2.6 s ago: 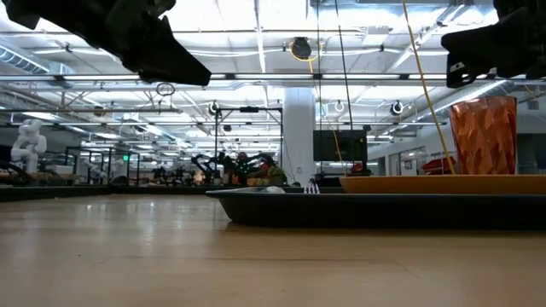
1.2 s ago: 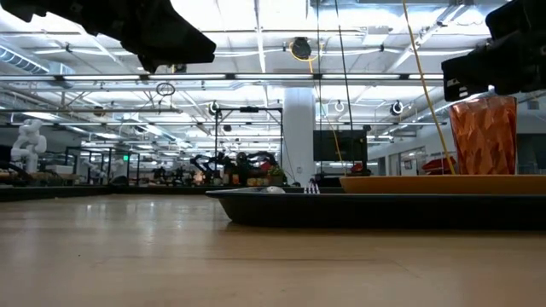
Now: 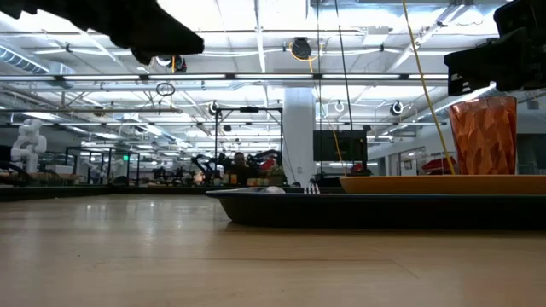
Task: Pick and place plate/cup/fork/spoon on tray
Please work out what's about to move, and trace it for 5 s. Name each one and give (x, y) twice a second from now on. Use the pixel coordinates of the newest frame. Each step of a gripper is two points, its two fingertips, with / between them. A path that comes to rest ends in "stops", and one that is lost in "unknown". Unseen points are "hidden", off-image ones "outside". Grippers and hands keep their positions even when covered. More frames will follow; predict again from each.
left gripper: (203, 41)/(201, 51) (155, 60)/(155, 66) (143, 63)/(143, 69) (140, 75)/(140, 81) (143, 91)/(143, 96) (137, 85)/(137, 91) (134, 72)/(133, 78) (130, 68)/(130, 74) (131, 72)/(131, 78) stops

